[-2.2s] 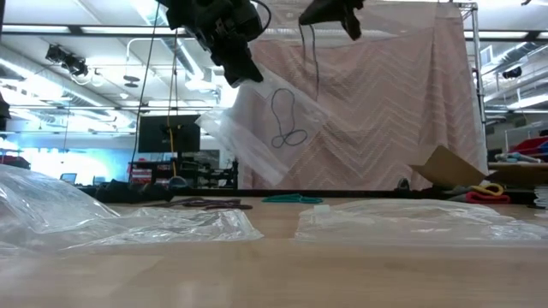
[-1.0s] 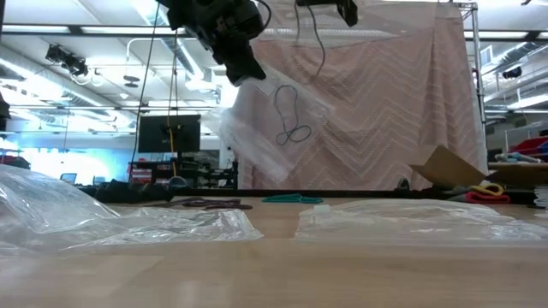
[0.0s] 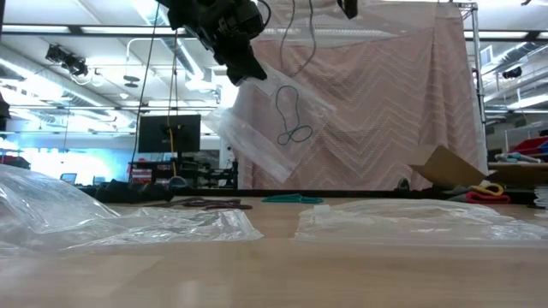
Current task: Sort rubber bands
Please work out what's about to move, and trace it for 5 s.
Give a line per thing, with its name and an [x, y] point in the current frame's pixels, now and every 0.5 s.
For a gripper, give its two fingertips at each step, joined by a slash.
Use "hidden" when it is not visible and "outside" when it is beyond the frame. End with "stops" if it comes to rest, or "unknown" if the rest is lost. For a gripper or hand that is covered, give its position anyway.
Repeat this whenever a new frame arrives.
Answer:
clear plastic zip bag: [269, 120] [272, 117] [284, 101] [289, 90] [289, 89] [287, 87] [282, 83] [277, 78] [271, 71] [264, 62] [257, 73]
green rubber band: [293, 117] [295, 114] [302, 98] [305, 86] [304, 87] [301, 87] [295, 85] [289, 84] [281, 81] [267, 77] [257, 88]
green rubber band: [297, 35] [305, 46] [313, 50] [318, 51] [320, 56] [317, 59] [309, 59] [300, 58] [291, 62] [278, 72] [273, 83]
robot's left gripper: [264, 78]/[264, 78] [264, 78]/[264, 78] [273, 53]/[273, 53] [271, 50]/[271, 50] [275, 44]/[275, 44] [277, 43]/[277, 43] [277, 41]/[277, 41] [275, 47]/[275, 47] [273, 47]/[273, 47] [295, 42]/[295, 42] [291, 51]/[291, 51]
robot's right gripper: outside [305, 9]/[305, 9] [301, 26]/[301, 26] [313, 43]/[313, 43] [306, 50]/[306, 50] [297, 59]/[298, 61] [280, 42]/[283, 57] [286, 48]/[286, 49] [287, 38]/[291, 59] [277, 36]/[281, 57] [280, 41]/[284, 61]

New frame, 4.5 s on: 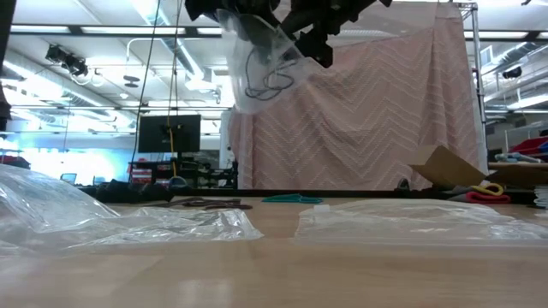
clear plastic zip bag: [264, 62] [257, 73] [284, 97] [291, 104] [283, 104] [259, 100] [241, 96] [238, 81] [235, 71] [231, 77] [227, 78]
green rubber band: [267, 77] [257, 88] [291, 110] [298, 117] [290, 117] [266, 113] [246, 110] [244, 95] [242, 85] [239, 89] [235, 91]
green rubber band: [278, 72] [273, 83] [305, 92] [313, 99] [308, 102] [285, 98] [267, 96] [264, 80] [260, 70] [257, 75] [253, 78]
robot's left gripper: [295, 42]/[295, 42] [291, 51]/[291, 51] [284, 61]/[284, 61] [283, 63]/[283, 63] [281, 63]/[281, 63] [245, 62]/[245, 62] [236, 44]/[236, 44] [238, 33]/[238, 33] [229, 31]/[229, 31] [228, 34]/[228, 34] [223, 38]/[223, 38]
robot's right gripper: [277, 36]/[281, 57] [280, 41]/[284, 61] [289, 43]/[292, 64] [295, 25]/[297, 49] [303, 19]/[305, 41] [311, 55]/[316, 67] [318, 123]/[325, 132] [302, 164]/[312, 171] [305, 199]/[313, 203] [311, 122]/[311, 122] [302, 160]/[306, 165]

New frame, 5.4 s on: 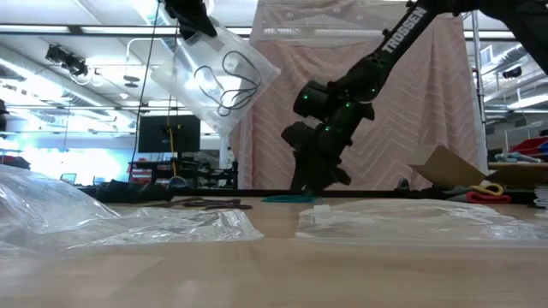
clear plastic zip bag: [216, 76] [215, 78] [222, 85] [229, 92] [232, 97] [229, 98] [220, 97] [204, 91] [221, 96] [238, 101] [254, 105]
green rubber band: [222, 92] [222, 93] [228, 100] [235, 107] [237, 112] [234, 112] [224, 110] [206, 104] [225, 111] [243, 117] [259, 122]
green rubber band: [241, 78] [241, 80] [247, 88] [254, 95] [256, 100] [253, 101] [244, 100] [225, 97] [242, 102] [259, 108] [274, 112]
green rubber band: [283, 201] [283, 201] [283, 201] [283, 201] [283, 201] [283, 201] [283, 201] [283, 201] [298, 143] [312, 86] [320, 45]
green rubber band: [294, 198] [293, 163] [299, 126] [306, 89] [314, 94] [324, 161] [330, 201] stops
green rubber band: [293, 199] [294, 169] [300, 131] [306, 94] [313, 97] [320, 163] [324, 203] stops
robot's left gripper: [214, 36]/[214, 36] [215, 38]/[215, 38] [224, 38]/[224, 38] [233, 51]/[233, 51] [233, 54]/[233, 54] [232, 55]/[232, 55] [222, 51]/[222, 51] [207, 49]/[207, 49] [207, 51]/[207, 51] [233, 50]/[233, 50] [255, 69]/[255, 69]
robot's right gripper: [293, 198]/[301, 203] [294, 128]/[294, 128] [329, 69]/[329, 69] [326, 46]/[326, 46] [329, 39]/[330, 41] [348, 104]/[352, 109] [313, 168]/[316, 171] [295, 200]/[299, 202] [296, 174]/[296, 174] [318, 52]/[318, 52] [324, 20]/[324, 20]

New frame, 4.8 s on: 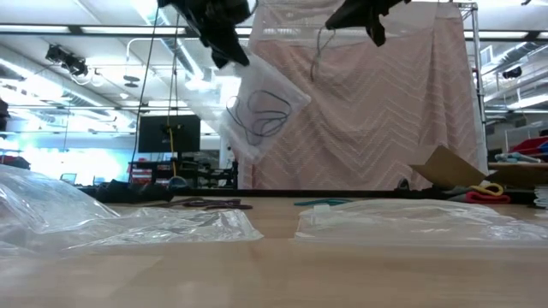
clear plastic zip bag: [248, 104] [262, 106] [272, 102] [280, 96] [283, 93] [284, 93] [285, 93] [287, 89] [289, 88] [294, 86] [299, 84]
green rubber band: [254, 121] [267, 123] [277, 120] [284, 116] [287, 113] [287, 112] [287, 111] [290, 108] [292, 106] [298, 103] [304, 100]
green rubber band: [269, 111] [282, 113] [292, 110] [299, 104] [301, 101] [302, 101] [303, 100] [305, 96] [307, 94] [313, 91] [318, 88]
green rubber band: [321, 51] [317, 36] [315, 25] [315, 20] [317, 22] [315, 21] [313, 22] [315, 20] stops
robot's left gripper: [248, 65]/[248, 65] [262, 65]/[262, 65] [263, 65]/[263, 65] [271, 54]/[271, 54] [271, 53]/[271, 53] [271, 53]/[271, 53] [272, 52]/[272, 52] [274, 49]/[274, 49] [276, 43]/[276, 43] [276, 36]/[276, 36] [282, 27]/[282, 27]
robot's right gripper: [327, 26]/[327, 26] [319, 7]/[319, 7] outside outside outside outside outside outside outside outside outside

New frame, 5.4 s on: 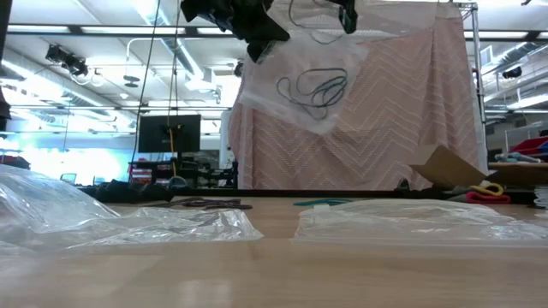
clear plastic zip bag: [302, 82] [300, 82] [299, 83] [297, 83] [291, 80] [283, 65] [278, 83] [267, 103] [253, 103] [252, 103] [262, 99]
green rubber band: [308, 98] [304, 99] [300, 101] [298, 102] [289, 98] [271, 83] [267, 111] [258, 135] [242, 134] [242, 135] [254, 132]
green rubber band: [323, 86] [317, 90] [311, 94] [309, 96] [300, 92] [283, 77] [279, 103] [272, 129] [257, 131] [258, 132] [269, 127]
green rubber band: [316, 18] [320, 34] [325, 49] [328, 54] [328, 55] [313, 51] [293, 82] [278, 110] [262, 114] [263, 116] [272, 112]
green rubber band: [330, 201] [330, 201] [330, 201] [330, 201] [330, 201] [330, 201] [330, 201] [330, 201] [330, 201] [352, 190] [338, 76]
robot's left gripper: [287, 38]/[287, 38] [282, 43]/[282, 43] [284, 40]/[284, 40] [280, 42]/[280, 42] [282, 40]/[282, 40] [279, 43]/[279, 43] [271, 55]/[271, 55] [248, 63]/[248, 63] [245, 60]/[245, 60] [246, 62]/[246, 62] [256, 57]/[256, 57]
robot's right gripper: outside [318, 18]/[318, 18] [326, 31]/[326, 31] [315, 38]/[315, 38] [308, 60]/[308, 60] [300, 28]/[301, 54] outside/[310, 14] [356, 118]/[360, 125] [381, 196]/[388, 200] [378, 183]/[378, 183] [345, 38]/[345, 38]

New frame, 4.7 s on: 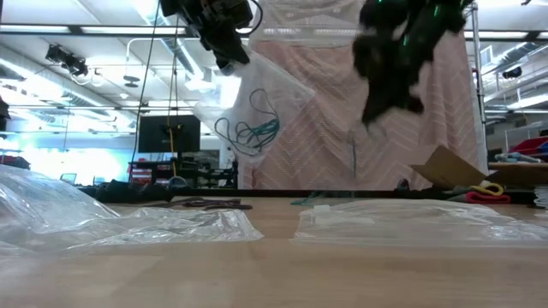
clear plastic zip bag: [253, 104] [267, 97] [269, 96] [273, 94] [277, 92] [284, 88] [277, 87] [267, 91] [256, 96] [245, 101] [244, 102]
green rubber band: [244, 136] [261, 129] [263, 127] [266, 126] [269, 124] [277, 119] [263, 118] [253, 121] [245, 126] [237, 130] [239, 133]
green rubber band: [259, 133] [276, 123] [278, 121] [281, 119] [284, 117] [291, 111] [277, 112] [268, 116] [260, 122] [252, 127] [252, 130]
green rubber band: [264, 116] [278, 109] [281, 107] [284, 104] [287, 102] [292, 96] [280, 98] [271, 103] [263, 109] [254, 115] [255, 118]
green rubber band: [361, 151] [323, 26] [309, 42] [309, 45] [308, 48] [298, 64] [290, 63] [282, 72] [274, 85] [265, 98] [265, 101]
robot's left gripper: [247, 61]/[247, 61] [258, 56]/[258, 56] [259, 55]/[259, 55] [259, 55]/[259, 55] [264, 49]/[264, 49] [267, 46]/[267, 46] [265, 47]/[265, 47] [252, 57]/[252, 57] [239, 56]/[239, 56] stops
robot's right gripper: [363, 117]/[363, 117] [332, 17]/[332, 17] [308, 26]/[308, 26] [306, 8]/[306, 8] [312, 33]/[312, 33] [296, 47]/[296, 47] [290, 31]/[290, 35] [305, 37]/[311, 53] [337, 144]/[344, 151] [350, 182]/[357, 187] [356, 210]/[358, 211]

